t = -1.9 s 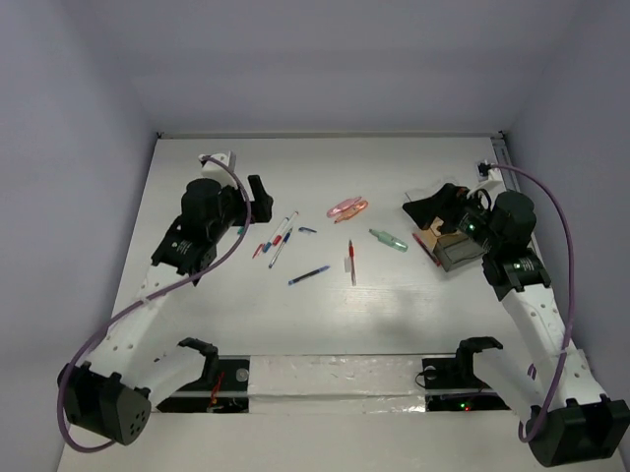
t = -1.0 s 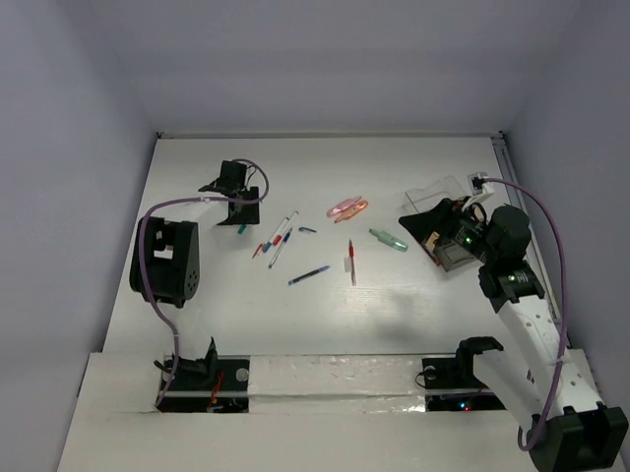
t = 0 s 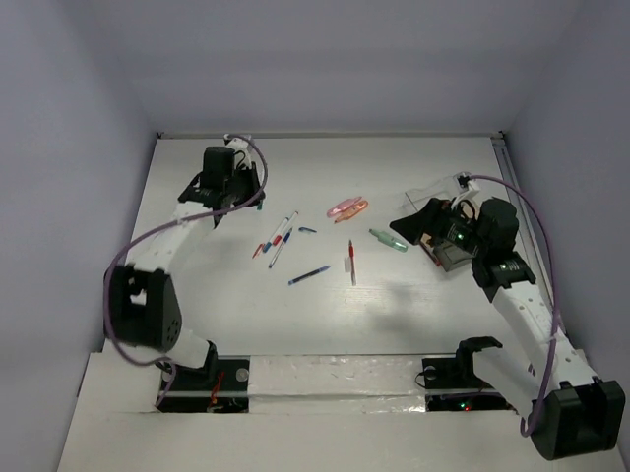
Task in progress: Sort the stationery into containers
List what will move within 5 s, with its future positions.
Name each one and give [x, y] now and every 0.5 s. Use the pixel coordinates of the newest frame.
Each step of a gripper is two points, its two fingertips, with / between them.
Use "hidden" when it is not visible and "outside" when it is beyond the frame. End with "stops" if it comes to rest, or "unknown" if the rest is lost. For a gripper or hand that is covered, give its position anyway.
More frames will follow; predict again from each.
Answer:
white marker with green cap: [261, 187] [292, 214] [304, 217] [312, 209] [365, 189] [440, 185] [437, 196] [430, 206] [430, 206] hidden hidden
robot's left gripper: [261, 194]/[264, 194] [291, 221]/[292, 222] [301, 225]/[303, 225] [300, 225]/[308, 230] [292, 221]/[311, 232] [286, 223]/[309, 233] [281, 222]/[306, 230] [249, 224]/[274, 225] [257, 229]/[268, 229] [268, 229]/[275, 230] [274, 231]/[279, 232]
robot's right gripper: [389, 224]/[406, 221] [326, 222]/[341, 214] [299, 209]/[312, 204] [300, 198]/[301, 198] [376, 160]/[378, 161] [455, 177]/[457, 179] [442, 178]/[452, 189] [434, 166]/[448, 179] [403, 200]/[404, 200] [399, 210]/[400, 211] [396, 212]/[398, 212]

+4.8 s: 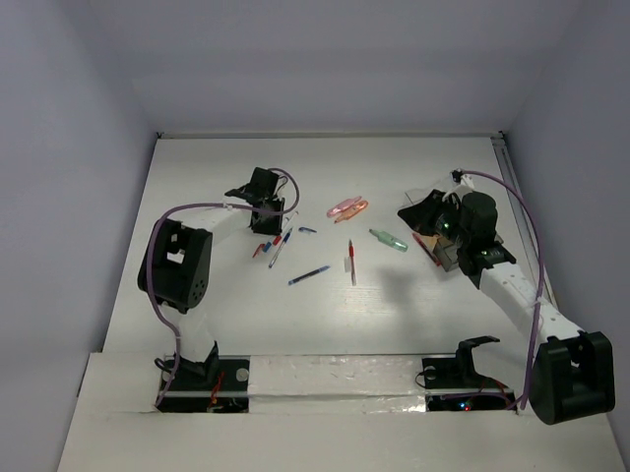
white marker with blue cap: [276, 234] [275, 232] [273, 227] [272, 217] [286, 222] [300, 225] [304, 221] [340, 201] [420, 191] [438, 195] [432, 200]
robot's left gripper: [273, 232]/[278, 233] [272, 231]/[277, 232] [273, 229]/[275, 229] [271, 211]/[273, 212] [288, 220]/[290, 220] [300, 223]/[302, 223] [299, 224]/[303, 226] [288, 216]/[311, 229] [269, 219]/[298, 226] [255, 227]/[286, 230] [260, 228]/[281, 230]
robot's right gripper: [397, 212]/[398, 212] [396, 213]/[397, 213] [393, 214]/[399, 215] [378, 216]/[390, 217] [326, 209]/[338, 207] [298, 201]/[309, 200] [297, 200]/[298, 200] [357, 170]/[358, 171] [459, 166]/[460, 167] [451, 173]/[455, 178] [445, 162]/[460, 176]

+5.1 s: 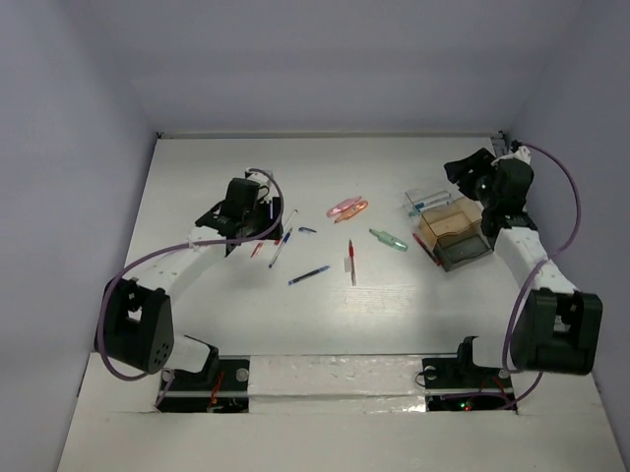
white marker with red cap: [285, 228] [285, 228] [285, 228] [284, 222] [296, 217] [308, 211] [320, 206] [329, 208] [396, 181] [447, 187] [440, 195]
robot's left gripper: [262, 228]/[281, 230] [274, 224]/[280, 224] [279, 227]/[284, 228] [276, 229]/[282, 230] [276, 225]/[279, 226] [301, 200]/[303, 201] [320, 214]/[322, 215] [322, 216]/[330, 220] [309, 205]/[332, 217] [304, 202]/[334, 218] [304, 202]/[333, 218]
robot's right gripper: [444, 164]/[455, 174] [413, 197]/[414, 197] [408, 203]/[409, 203] [406, 204]/[407, 204] [389, 211]/[398, 212] [341, 208]/[356, 206] [317, 192]/[330, 192] [323, 187]/[325, 187] [411, 156]/[413, 158] [457, 172]/[458, 174] [444, 171]/[454, 181]

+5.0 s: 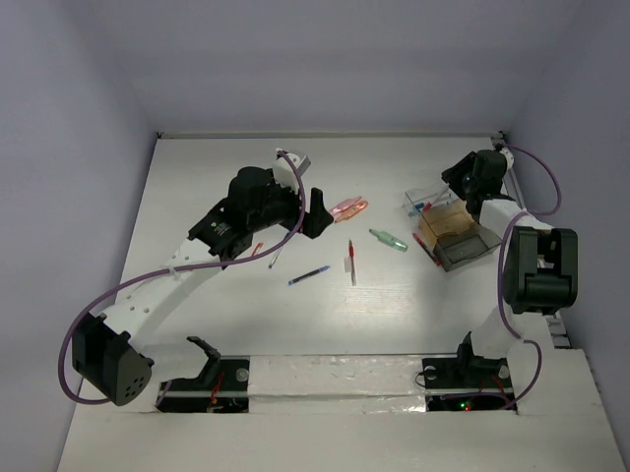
white marker with red cap: [440, 195] [436, 202] [433, 208] hidden hidden hidden hidden hidden hidden [433, 208] [433, 208]
translucent green highlighter: [389, 240] [389, 240] [389, 240] [389, 240] [389, 240] [387, 240] [385, 240] [383, 238] [371, 228] [345, 235] [330, 240]
robot's left gripper: [304, 202]/[333, 218] [302, 202]/[332, 218] [292, 197]/[325, 211] [291, 197]/[324, 211] [292, 197]/[324, 212] [292, 198]/[324, 212] [292, 198]/[325, 212] [300, 201]/[331, 216] [309, 206]/[335, 219] [319, 212]/[339, 223] [318, 212]/[336, 220]
robot's right gripper: [446, 172]/[454, 180] [424, 167]/[439, 173] [386, 209]/[398, 206] [382, 237]/[400, 233] [382, 246]/[401, 242] [379, 251]/[395, 249] [380, 252]/[393, 251] [386, 254]/[392, 254] [384, 244]/[390, 244] [346, 256]/[351, 254] [333, 252]/[339, 250]

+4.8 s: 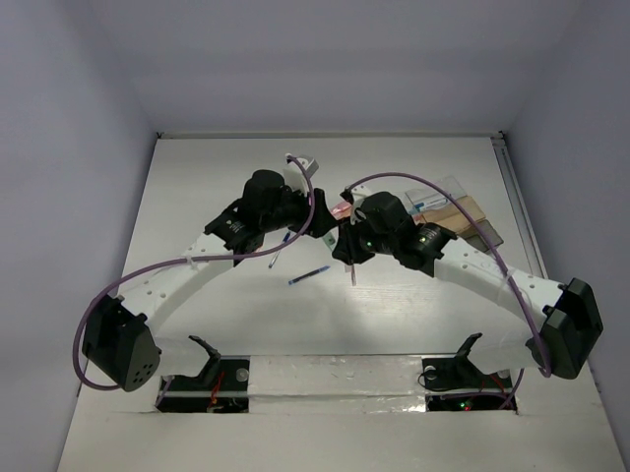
translucent green highlighter: [330, 242] [331, 236] [329, 233] [328, 232] [330, 233] [332, 229] [329, 214] [326, 200] [326, 202] stops
robot's left gripper: [321, 215]/[336, 221] [310, 207]/[333, 216] [314, 210]/[331, 216] [323, 210]/[327, 211] [322, 212]/[324, 213] [308, 201]/[330, 214] [289, 206]/[309, 219] [321, 216]/[339, 230] [305, 204]/[327, 216] [308, 203]/[327, 213] [317, 207]/[325, 212]
robot's right gripper: [332, 254]/[338, 252] [335, 250]/[340, 248] [328, 243]/[333, 241] [326, 247]/[331, 244] [331, 252]/[336, 250] [341, 236]/[346, 234] [344, 213]/[349, 211] [342, 218]/[346, 216] [344, 224]/[349, 222] [343, 230]/[347, 228] [343, 230]/[347, 228]

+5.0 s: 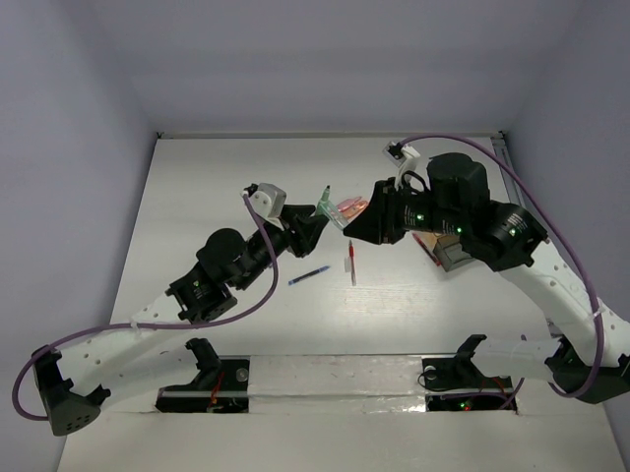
translucent green highlighter: [326, 206] [325, 206] [323, 209] [322, 209] [317, 210] [316, 220] [316, 227] [309, 236] [341, 229] [398, 213] [449, 203]
robot's left gripper: [316, 207]/[327, 213] [320, 211]/[324, 214] [318, 220]/[322, 222] [316, 225]/[320, 228] [312, 228]/[315, 230] [312, 230]/[316, 233] [313, 235]/[317, 238] [307, 245]/[311, 248] [305, 246]/[308, 248] [284, 207]/[308, 223] [269, 234]/[301, 254]
robot's right gripper: [343, 230]/[347, 228] [345, 227]/[350, 225] [350, 194]/[355, 192] [335, 177]/[341, 175] [325, 180]/[330, 178] [320, 199]/[324, 198] [319, 209]/[323, 208] [307, 225]/[312, 224] [308, 223]/[312, 222] [344, 194]/[349, 195] [460, 190]/[464, 194]

